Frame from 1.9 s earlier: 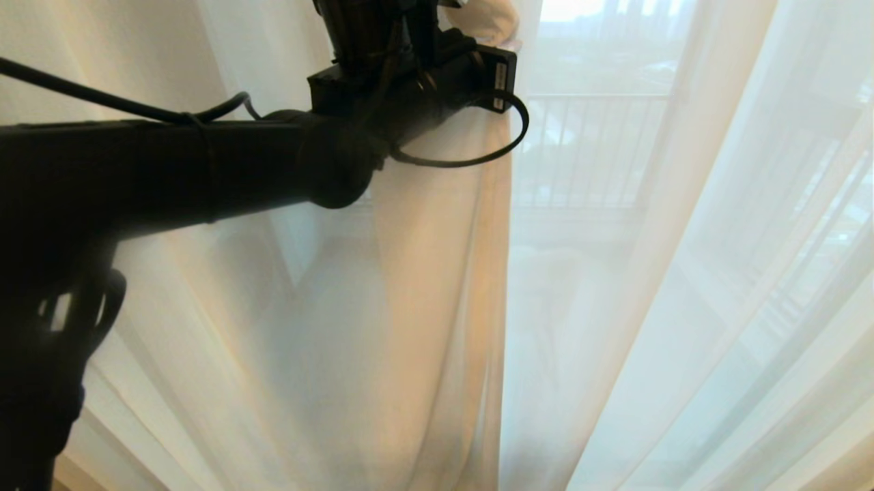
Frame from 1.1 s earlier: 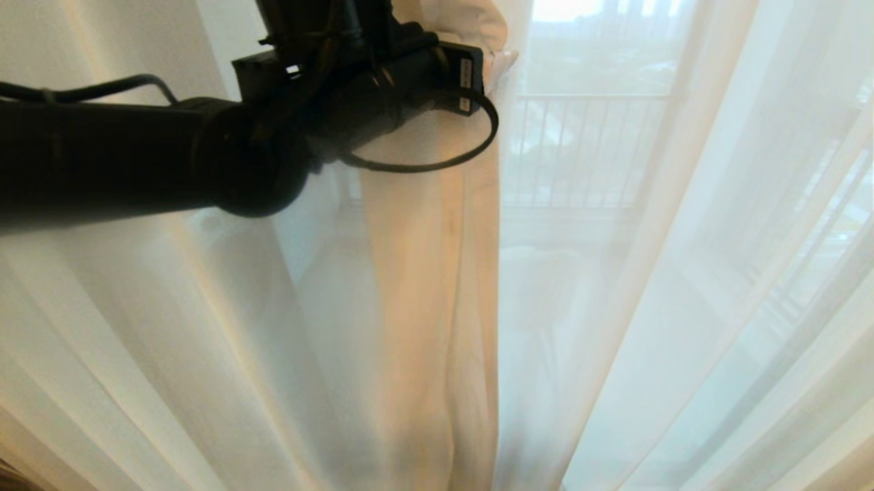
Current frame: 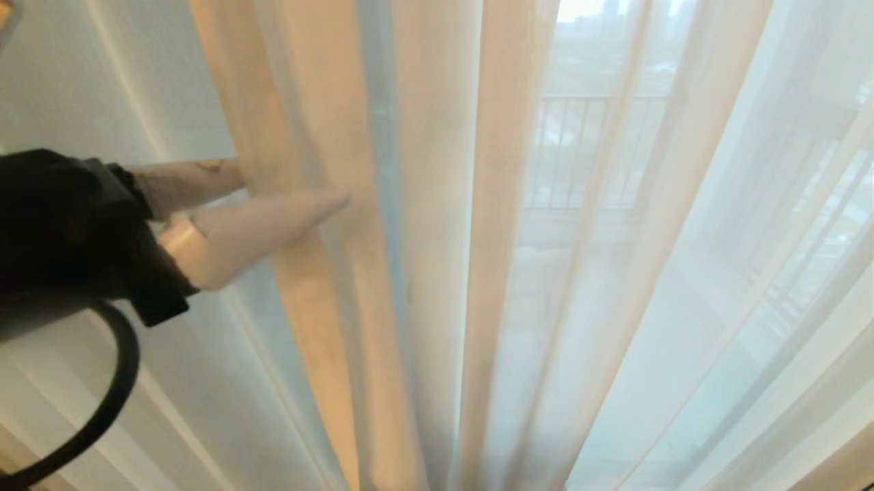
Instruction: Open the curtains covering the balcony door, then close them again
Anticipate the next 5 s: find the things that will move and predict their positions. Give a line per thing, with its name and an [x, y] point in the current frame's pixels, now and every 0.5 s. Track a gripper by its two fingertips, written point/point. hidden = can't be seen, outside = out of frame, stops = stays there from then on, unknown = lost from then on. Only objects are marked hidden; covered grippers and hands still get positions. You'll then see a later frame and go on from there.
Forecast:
robot's left gripper: [263, 174]/[342, 200] [205, 244]/[281, 291] [152, 267]/[247, 295] [138, 301]/[180, 311] [92, 344]/[95, 344] [4, 437]/[6, 437] [37, 477]/[40, 477] outside outside stops

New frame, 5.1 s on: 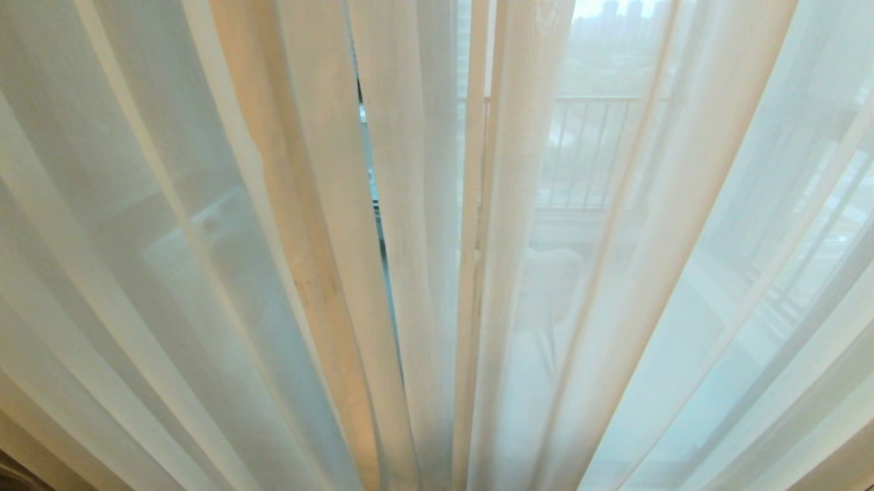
white sheer curtain: [191, 255] [191, 255] [191, 255] [190, 255] [185, 256] [179, 257] [167, 259] [167, 244] [156, 244] [124, 296] [84, 372]
white sheer curtain: [624, 240] [624, 240] [624, 240] [623, 240] [615, 239] [607, 238] [591, 237] [583, 237] [571, 237] [525, 235] [463, 232]

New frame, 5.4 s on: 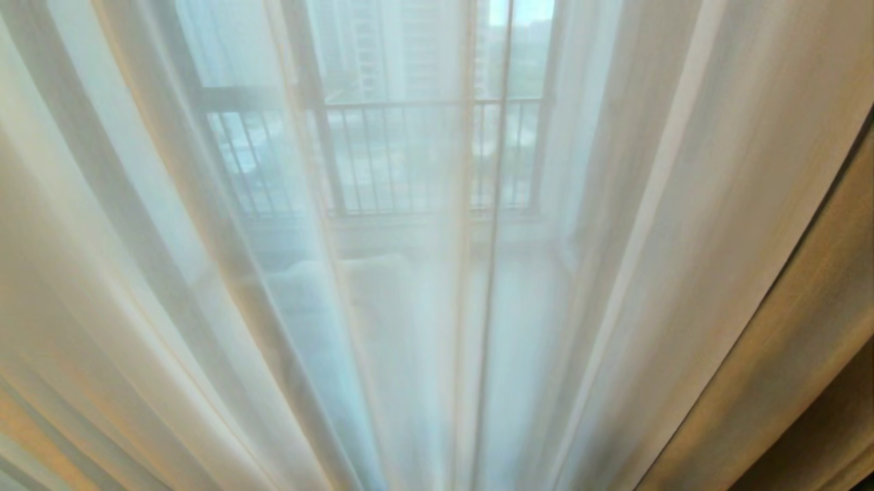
white sheer curtain: [52, 434] [33, 451] stops
white sheer curtain: [412, 229] [386, 228] stops
brown heavy curtain: [802, 368] [782, 321] stops

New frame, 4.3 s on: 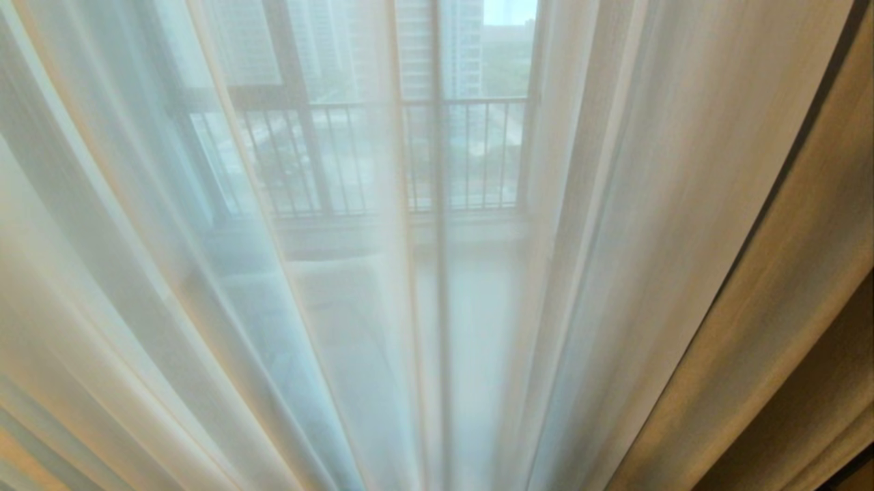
white sheer curtain: [384, 228] [384, 228] [384, 228] [379, 228] [378, 228] [378, 228] [375, 228] [363, 228] [348, 229] [335, 232] [335, 232]
brown heavy curtain: [780, 318] [780, 318] [780, 318] [774, 313] [772, 312] [774, 312] [771, 311] [754, 301] [732, 276] [703, 259] [677, 252]
robot's right gripper: outside outside outside [824, 48]/outside [821, 55]/outside [840, 49]/[844, 50] [834, 12]/[838, 12] outside outside outside outside

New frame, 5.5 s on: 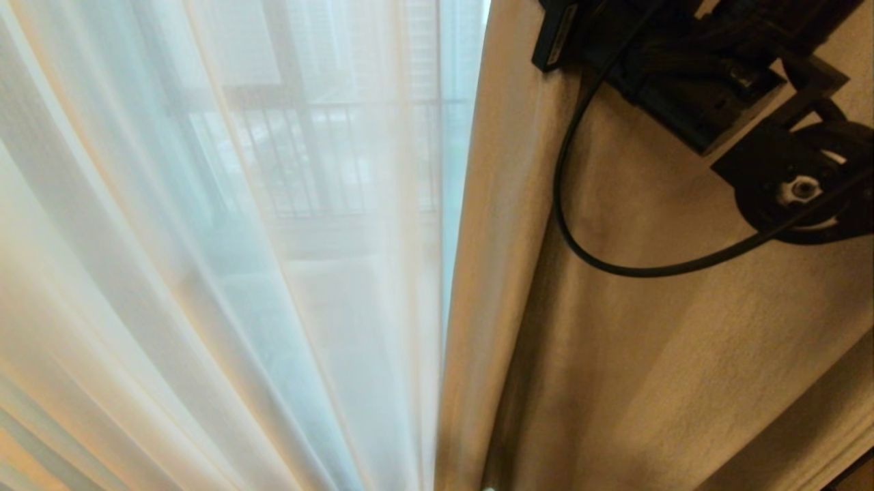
brown heavy curtain: [665, 251] [666, 251] [667, 251] [671, 251] [679, 249] [687, 248] [657, 243] [606, 236] [578, 232] [541, 229] [503, 230]
robot's right gripper: [502, 7]/[507, 6] [463, 21]/[467, 20] [459, 27]/[463, 26] [459, 12]/outside outside [624, 24]/outside [782, 88]/[867, 43] outside outside outside outside

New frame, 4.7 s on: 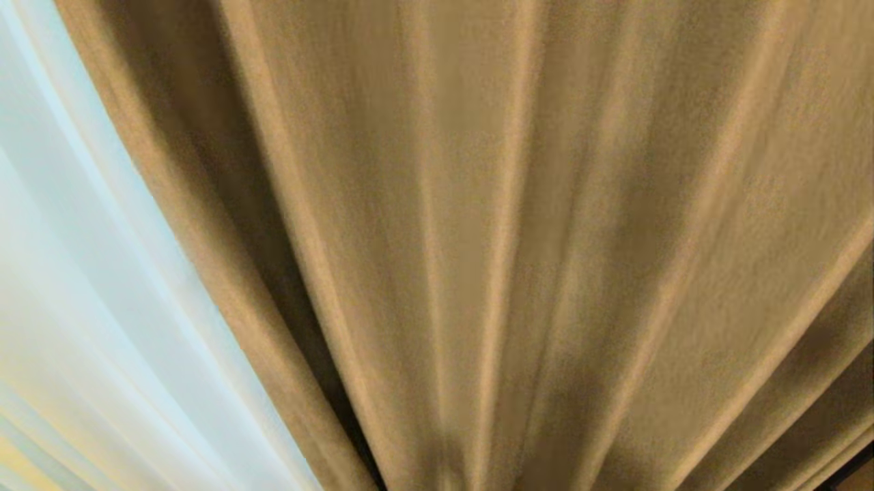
brown heavy curtain: [524, 228] [485, 232] [450, 237] [442, 242] stops

